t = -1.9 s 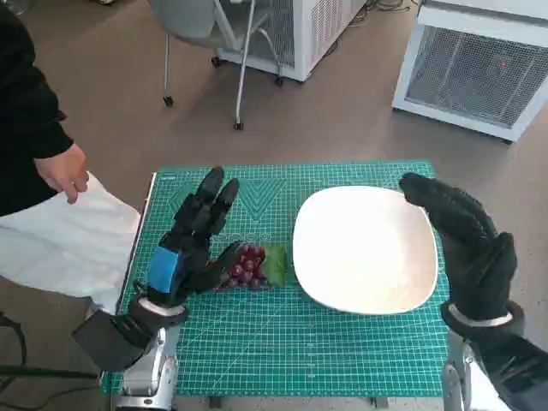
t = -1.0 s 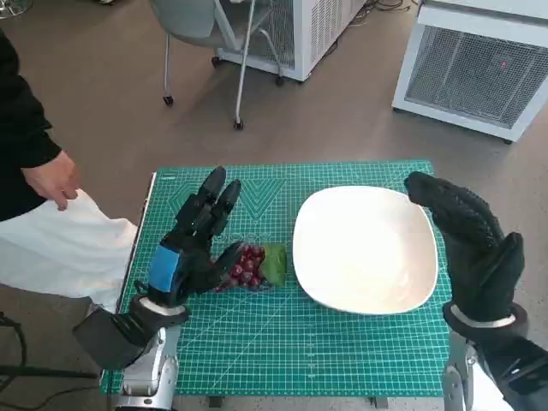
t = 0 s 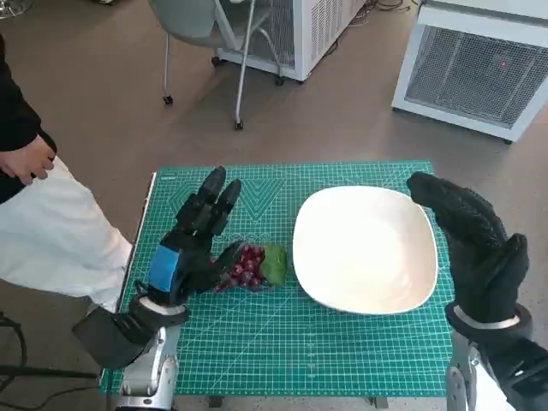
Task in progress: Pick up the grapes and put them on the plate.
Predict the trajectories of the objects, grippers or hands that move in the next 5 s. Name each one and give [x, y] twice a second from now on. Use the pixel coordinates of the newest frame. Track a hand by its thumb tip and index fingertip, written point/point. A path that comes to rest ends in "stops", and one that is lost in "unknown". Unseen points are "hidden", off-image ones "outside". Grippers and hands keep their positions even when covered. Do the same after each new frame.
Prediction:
red grape bunch with green leaf: [246, 267] [246, 267] [246, 267] [246, 267] [246, 267] [246, 267] [246, 263] [245, 259] stops
left black-gloved robot hand: [241, 244]/[237, 182] [235, 253]/[233, 177] [231, 286]/[246, 206] [240, 289]/[265, 225] [248, 285]/[272, 229] [255, 283]/[274, 229] [257, 274]/[271, 232] [258, 269]/[271, 231] [259, 265]/[271, 230] [259, 265]/[273, 231] [259, 265]/[275, 232]
right black-gloved robot hand: [519, 236]/[412, 178] [522, 237]/[414, 178] [525, 238]/[416, 178] [531, 239]/[420, 179] stops
human hand: [12, 176]/[27, 183] [11, 164]/[29, 173] [38, 146]/[51, 155] [45, 135]/[56, 140] [22, 123]/[37, 131] [4, 128]/[15, 133] [31, 142]/[44, 150] [41, 142]/[53, 149] [51, 142]/[63, 149] stops

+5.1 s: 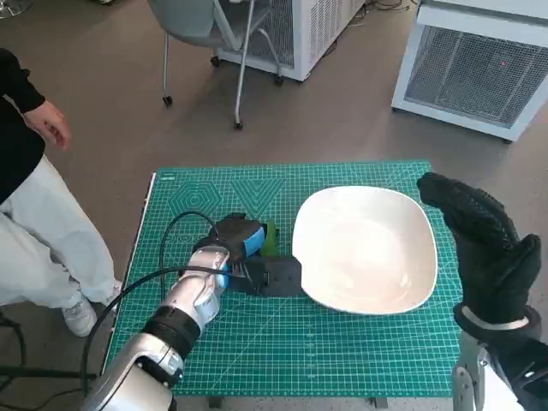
red grape bunch with green leaf: [244, 255] [239, 246] [235, 237] [230, 228] [228, 223] [234, 222] [271, 221] [328, 219] [377, 220] [395, 222] [393, 221]
left black-gloved robot hand: [259, 265]/[276, 232] [255, 255]/[273, 219] [251, 246]/[271, 206] [247, 237]/[268, 193] [239, 234]/[270, 184] [244, 234]/[279, 182] [283, 233]/[319, 182] [342, 232]/[378, 182] [390, 231]/[425, 185] [408, 231]/[441, 191] [407, 231]/[441, 193]
right black-gloved robot hand: [533, 237]/[421, 179] [533, 236]/[421, 177] [533, 234]/[421, 176] [533, 233]/[420, 174] [533, 230]/[421, 172] [537, 231]/[425, 172] [542, 233]/[436, 172] [546, 236]/[452, 174] [546, 241]/[467, 177] [546, 245]/[477, 182] [546, 247]/[480, 183]

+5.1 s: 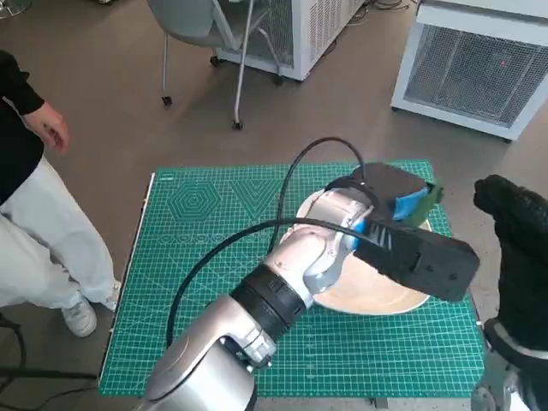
red grape bunch with green leaf: [392, 221] [382, 227] [382, 235] [379, 243] stops
left black-gloved robot hand: [406, 230]/[440, 193] [393, 235]/[426, 194] [384, 241]/[416, 193] [370, 235]/[417, 181] [372, 219]/[403, 162] [342, 187]/[348, 152] [294, 205]/[301, 153] [246, 222]/[255, 154] [220, 230]/[226, 157] [217, 234]/[220, 161] [218, 236]/[220, 164]
right black-gloved robot hand: [546, 247]/[479, 183] [546, 245]/[477, 182] [546, 245]/[471, 183] [546, 240]/[461, 177] [546, 238]/[456, 175] [546, 237]/[454, 175] [546, 236]/[445, 174] [546, 235]/[437, 172] [543, 234]/[432, 173] stops
human hand: [52, 146]/[64, 153] [54, 142]/[65, 150] [52, 146]/[63, 153] [54, 143]/[65, 151] [50, 144]/[62, 151] [50, 146]/[62, 155] [44, 153]/[58, 160] [39, 160]/[54, 166] [13, 182]/[26, 175] outside outside

